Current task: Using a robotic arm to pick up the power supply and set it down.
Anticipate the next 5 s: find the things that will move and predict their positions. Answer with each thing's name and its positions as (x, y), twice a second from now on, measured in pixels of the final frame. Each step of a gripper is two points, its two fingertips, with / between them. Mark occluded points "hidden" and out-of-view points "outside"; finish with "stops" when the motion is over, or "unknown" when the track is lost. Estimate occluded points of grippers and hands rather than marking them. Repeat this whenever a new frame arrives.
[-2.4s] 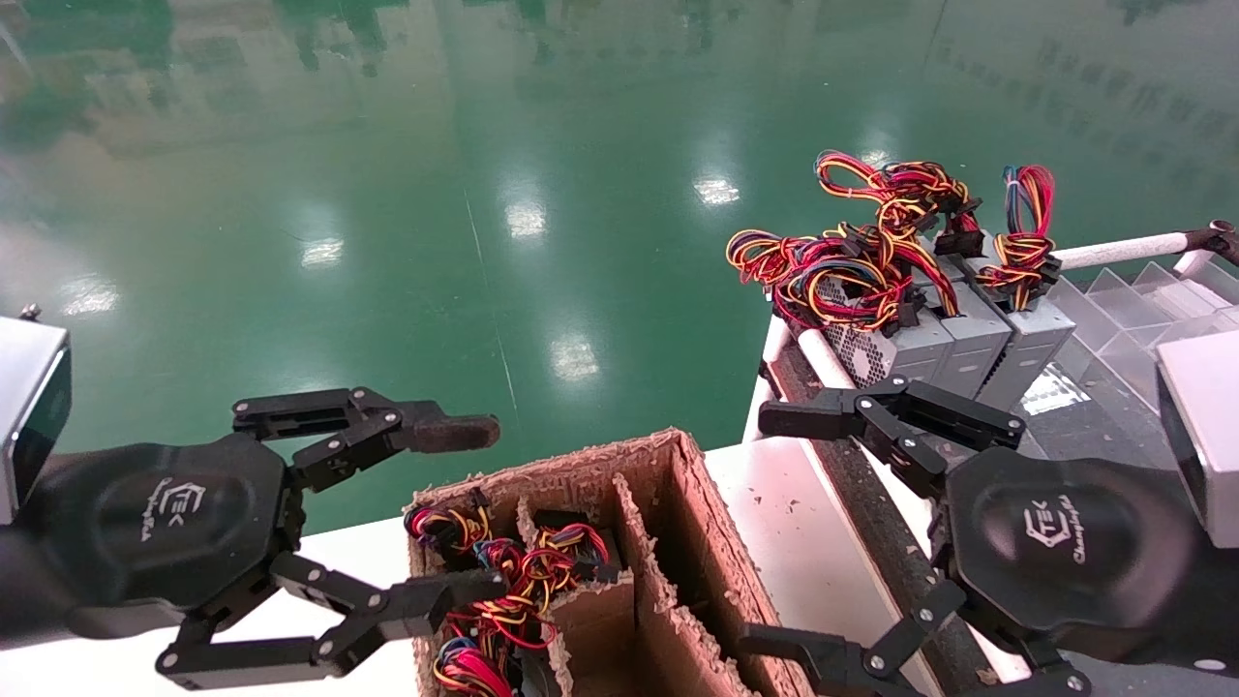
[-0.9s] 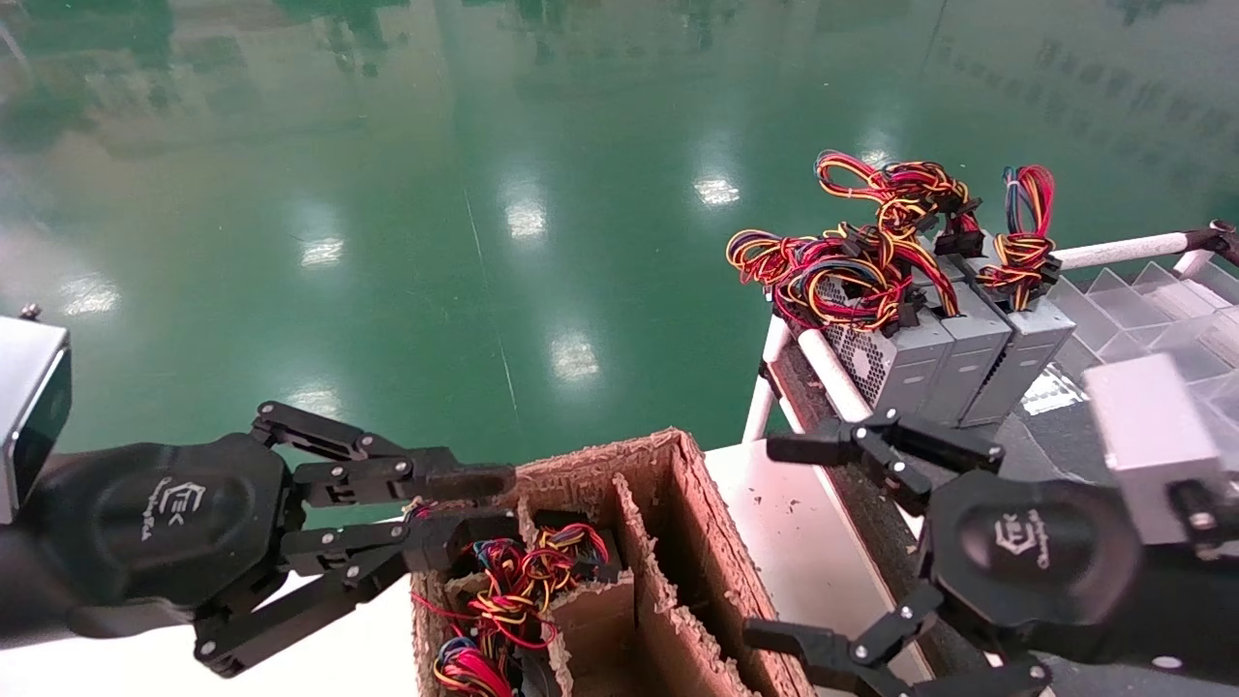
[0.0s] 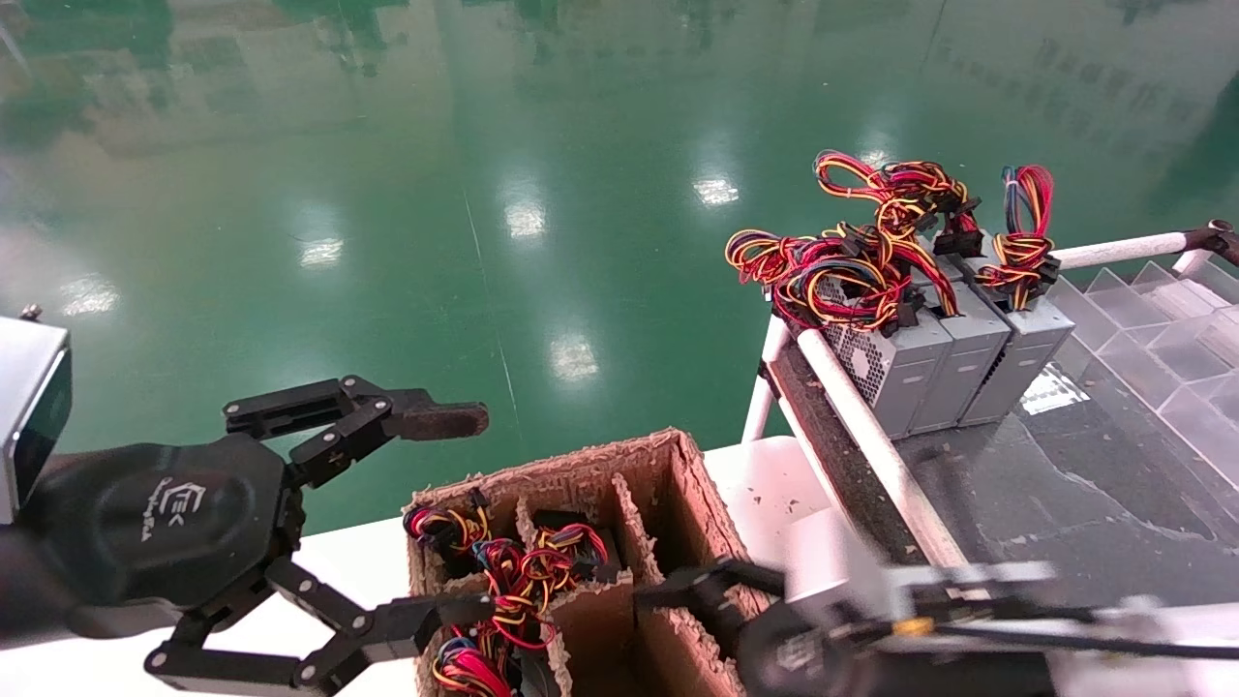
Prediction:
grey power supply with bundled cables: (492, 678) (492, 678) (492, 678) (490, 678) (486, 678) (494, 669) (512, 654) (540, 620) (595, 553) (696, 459) (889, 370)
robot's left gripper: (492, 591)/(494, 431) (473, 622)/(479, 412) stops
robot's right gripper: outside/(629, 631) outside/(542, 692) outside outside outside outside (452, 639)/(457, 629) (499, 525)/(504, 515) (576, 410)/(581, 400) (728, 267)/(732, 259) (972, 162)/(975, 156)

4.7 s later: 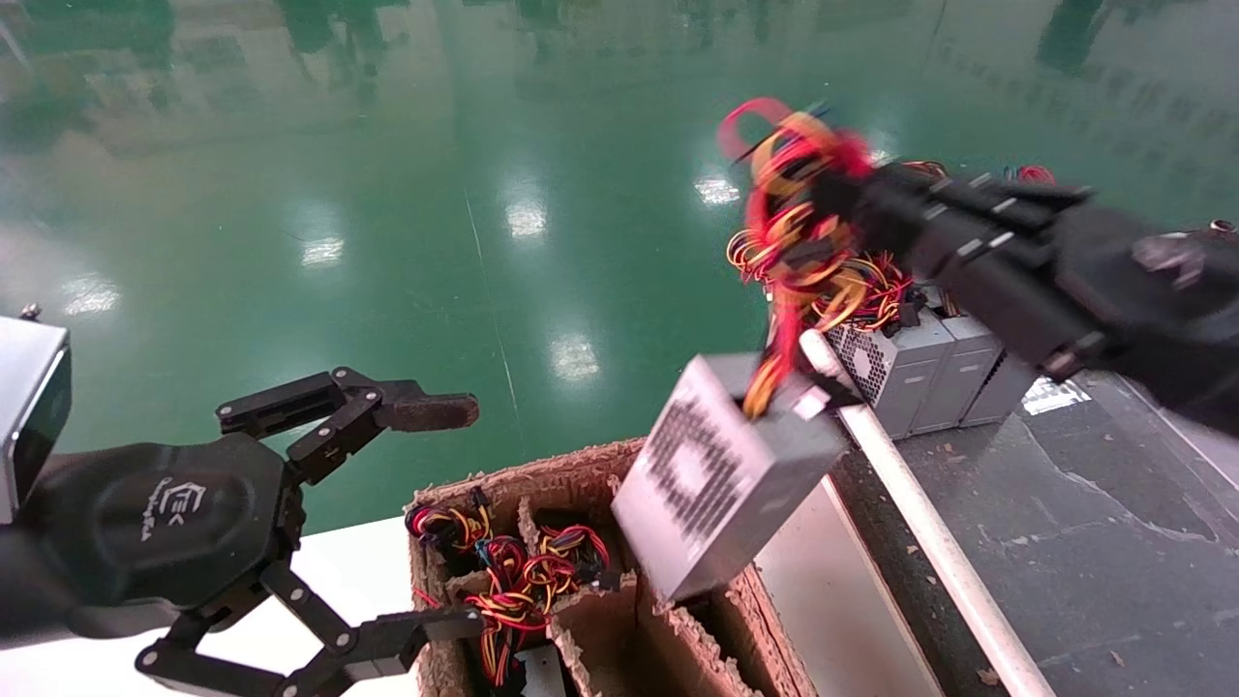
grey power supply with bundled cables: (745, 416) (985, 339) (1061, 395) (1003, 414) (956, 380) (946, 385) (936, 394) (926, 403) stops
robot's right gripper: (822, 207)/(826, 200) (1053, 167)/(1057, 162) (1136, 247)/(1141, 243) (1046, 277)/(1051, 273) (988, 253)/(992, 250) (967, 256)/(974, 251) (953, 249)/(974, 231) (920, 277)/(957, 231) (873, 339)/(910, 262) (810, 450)/(836, 336) (751, 620)/(763, 450)

